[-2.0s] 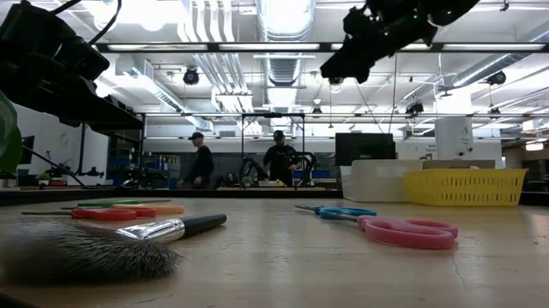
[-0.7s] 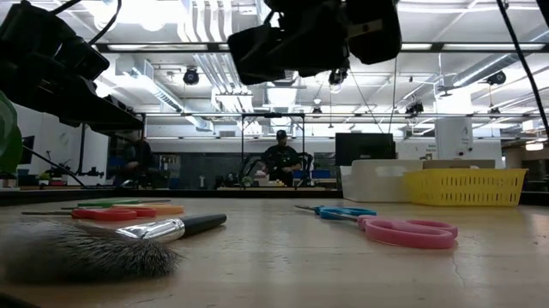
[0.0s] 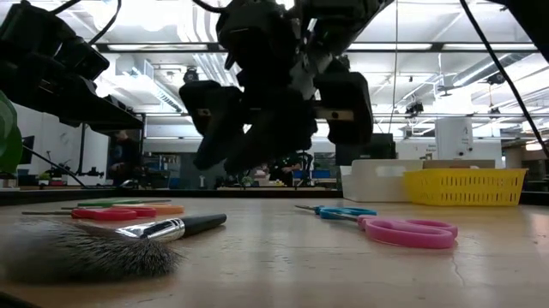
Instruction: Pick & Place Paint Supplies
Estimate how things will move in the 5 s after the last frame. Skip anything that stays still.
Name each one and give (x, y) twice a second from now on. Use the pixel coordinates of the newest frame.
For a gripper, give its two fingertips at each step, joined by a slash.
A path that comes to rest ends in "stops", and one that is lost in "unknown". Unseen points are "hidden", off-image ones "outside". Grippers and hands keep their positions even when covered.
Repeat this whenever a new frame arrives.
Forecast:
large fluffy brush with black handle: (116, 244) (116, 244) (116, 244) (115, 243) (112, 240) (121, 236) (132, 232) (144, 228) (178, 130) (221, 113) (264, 96)
robot's right gripper: (222, 163)/(198, 159) (214, 184)/(190, 179) (204, 225)/(178, 220) (207, 235)/(183, 229) (204, 237)/(198, 235) (205, 238)/(199, 237) (207, 238)/(198, 236) (219, 210)/(210, 209) (236, 134)/(230, 135) (258, 51)/(256, 54) (287, 81)/(288, 82)

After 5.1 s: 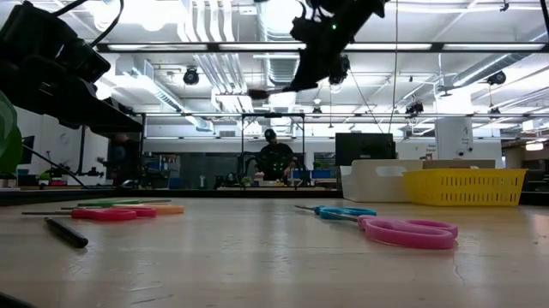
large fluffy brush with black handle: (275, 92) (322, 134) (359, 150) (381, 168) hidden hidden hidden hidden hidden hidden hidden
robot's right gripper: (293, 89)/(295, 90) (332, 129)/(335, 129) (369, 143)/(373, 144) (378, 169)/(382, 169) (380, 179)/(384, 180) (374, 179)/(386, 180) (362, 154)/(373, 157) (351, 91)/(358, 95) (365, 56)/(367, 62) (380, 48)/(380, 56) (381, 48)/(381, 56)

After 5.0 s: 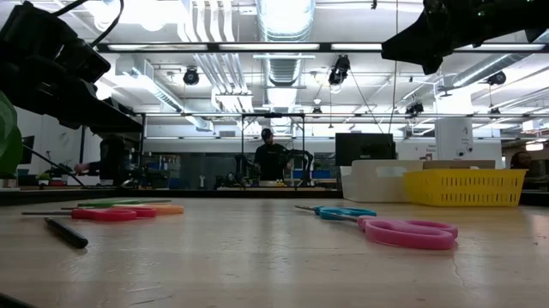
robot's left gripper: (141, 129)/(131, 124) (141, 129)/(131, 125) (141, 129)/(131, 124) (140, 127)/(133, 113) (135, 48)/(124, 23) outside outside outside stops

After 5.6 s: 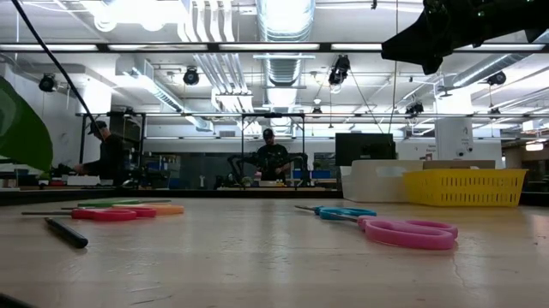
large green plant leaf: (19, 128) (23, 117) (24, 117) (24, 118) stops

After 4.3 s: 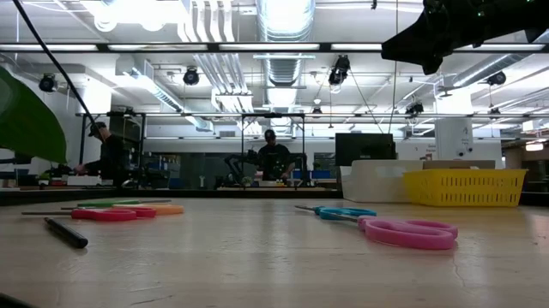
thin black paintbrush with silver ferrule: hidden hidden hidden hidden hidden hidden hidden (274, 158) (274, 184) (274, 207) (274, 207)
robot's left gripper: outside outside outside outside outside outside (214, 65)/(214, 65) (250, 142)/(250, 141) (247, 202)/(247, 202) (246, 202)/(253, 200) (268, 97)/(272, 89)

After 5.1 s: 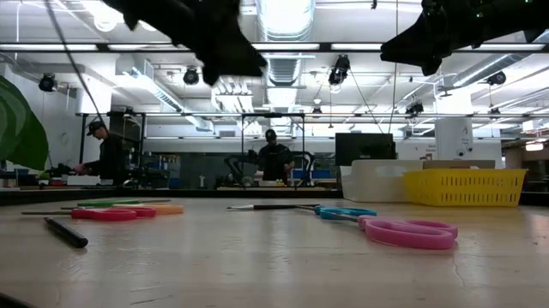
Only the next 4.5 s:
robot's left gripper: (262, 73)/(265, 64) (181, 22)/(177, 10) (168, 35)/(164, 23) (168, 37)/(164, 26) (165, 60)/(163, 50) (142, 113)/(139, 108) (125, 133)/(121, 130) stops
robot's right gripper: (380, 51)/(380, 58) (380, 51)/(380, 58) (380, 51)/(380, 58) (380, 51)/(380, 58) (380, 51)/(380, 58) (380, 51)/(380, 58) (380, 53)/(380, 62) (344, 86)/(339, 90) (295, 150)/(289, 152) (293, 198)/(286, 197)

